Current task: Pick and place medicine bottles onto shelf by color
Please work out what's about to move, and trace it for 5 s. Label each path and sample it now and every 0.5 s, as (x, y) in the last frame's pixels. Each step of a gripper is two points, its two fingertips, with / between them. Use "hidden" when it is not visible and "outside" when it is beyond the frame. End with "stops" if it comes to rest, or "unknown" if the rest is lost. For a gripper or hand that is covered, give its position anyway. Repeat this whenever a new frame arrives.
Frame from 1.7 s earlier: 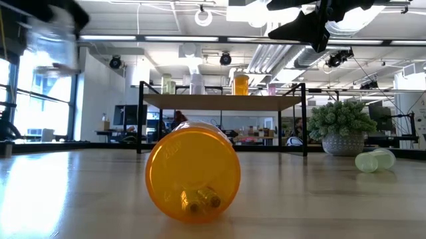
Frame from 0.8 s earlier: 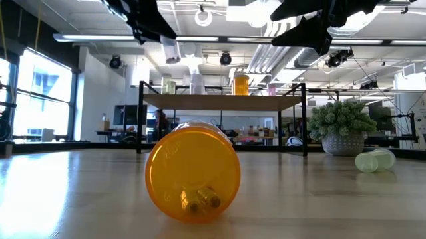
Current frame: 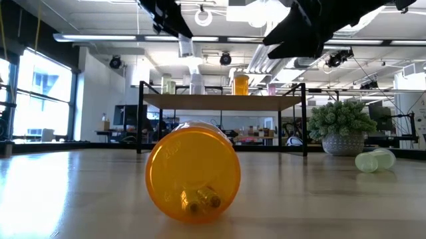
clear pill bottle: (186, 44) (189, 59) (193, 75) (194, 82) stops
robot's left gripper: (189, 39)/(191, 37) (197, 74)/(199, 71) (199, 80)/(202, 78) (198, 81)/(201, 79) (196, 82)/(200, 80) (197, 82)/(201, 79) (197, 82)/(201, 79) (197, 81)/(201, 78) (193, 62)/(197, 58) (173, 47)/(177, 42) (169, 73)/(173, 69)
robot's right gripper: (263, 44)/(268, 57) (264, 53)/(269, 65) (265, 55)/(270, 66) (265, 55)/(270, 67) (265, 54)/(270, 66) (265, 54)/(270, 66) (265, 54)/(270, 66) (265, 54)/(270, 66) (261, 46)/(266, 59) (244, 24)/(251, 38) (245, 19)/(254, 26)

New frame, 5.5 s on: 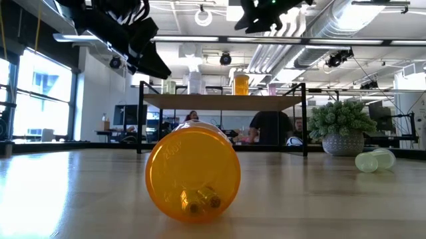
robot's left gripper: (167, 78)/(170, 74) (164, 85)/(168, 81) (166, 83)/(170, 79) (166, 83)/(170, 79) (166, 83)/(170, 79) (166, 83)/(170, 79) (168, 79)/(172, 75) (159, 64)/(163, 60) (143, 69)/(149, 67) stops
robot's right gripper: (234, 29)/(244, 32) (214, 60)/(221, 62) (207, 82)/(214, 83) (202, 82)/(208, 83) (203, 82)/(209, 82) (198, 75)/(205, 76) (192, 47)/(199, 50) (189, 41)/(196, 45) (180, 42)/(188, 45) (178, 71)/(186, 72) (183, 78)/(191, 78)

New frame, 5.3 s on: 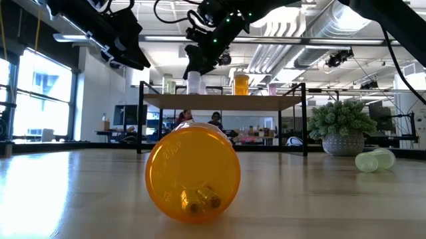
robot's left gripper: (144, 69)/(149, 67) (144, 69)/(149, 67) (143, 69)/(149, 67) (143, 69)/(149, 67) (143, 69)/(149, 67) (143, 69)/(149, 67) (143, 69)/(149, 67) (143, 69)/(149, 67) (144, 69)/(150, 67) (147, 68)/(152, 64) (146, 80)/(150, 76)
robot's right gripper: (185, 79)/(193, 79) (190, 81)/(197, 80) (189, 71)/(197, 71) (206, 70)/(213, 69) (209, 81)/(216, 81) (206, 83)/(214, 83) (207, 82)/(214, 81) (209, 62)/(216, 62) (213, 33)/(220, 33) (254, 4)/(261, 8) (265, 3)/(270, 10)

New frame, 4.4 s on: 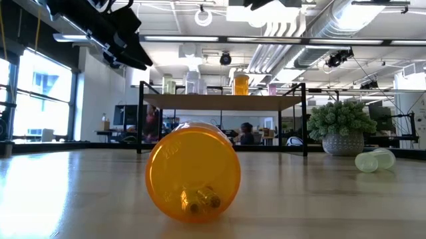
robot's left gripper: (146, 69)/(152, 65) (145, 79)/(150, 75) (149, 74)/(151, 67) (153, 59)/(154, 50) (153, 37)/(149, 23) (142, 29)/(135, 12) (142, 41)/(135, 25) (130, 35)/(121, 15) (133, 36)/(125, 18) (135, 37)/(129, 21) (135, 37)/(129, 20)
robot's right gripper: (243, 7)/(250, 11) (266, 4)/(271, 11) (267, 22)/(273, 30) (247, 33)/(254, 43) (257, 22)/(260, 38) (265, 16)/(269, 38) (279, 7)/(285, 35) outside outside outside outside/(276, 10)

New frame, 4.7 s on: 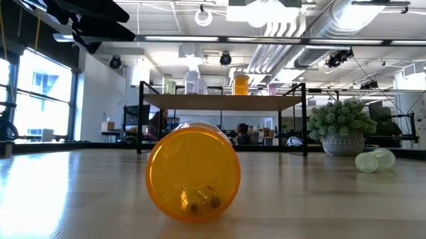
orange pill bottle: (193, 172) (193, 172) (194, 172) (203, 172) (218, 155) (213, 99) (208, 42) hidden hidden hidden (240, 1)
robot's left gripper: (135, 37)/(129, 20) (135, 37)/(129, 20) (135, 37)/(129, 20) (134, 37)/(129, 21) (132, 43)/(126, 29) (131, 43)/(125, 28) (125, 42)/(114, 23) (114, 9)/outside outside stops
robot's right gripper: outside outside/(264, 49) (183, 105)/(256, 153) (167, 144)/(236, 181) (189, 177)/(243, 201) (184, 102)/(221, 121) (168, 7)/(197, 28) outside outside outside outside

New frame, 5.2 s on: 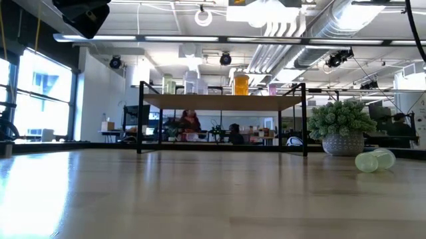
orange pill bottle: (240, 1) (267, 11) (287, 24) (280, 46) (265, 56) (248, 64) (245, 69) (243, 74) (241, 80) stops
robot's left gripper: outside outside (127, 1)/outside (153, 24)/(148, 9) (165, 39)/(167, 32) (168, 47)/(171, 42) (169, 46)/(173, 40) (172, 34)/(176, 28) stops
robot's right gripper: outside (243, 13)/(254, 10) (279, 25)/(290, 27) (272, 49)/(284, 54) (246, 61)/(255, 65) (238, 65)/(247, 68) (234, 70)/(240, 73) (234, 77)/(240, 80) (234, 81)/(240, 84) (233, 83)/(239, 86) (233, 86)/(241, 90)

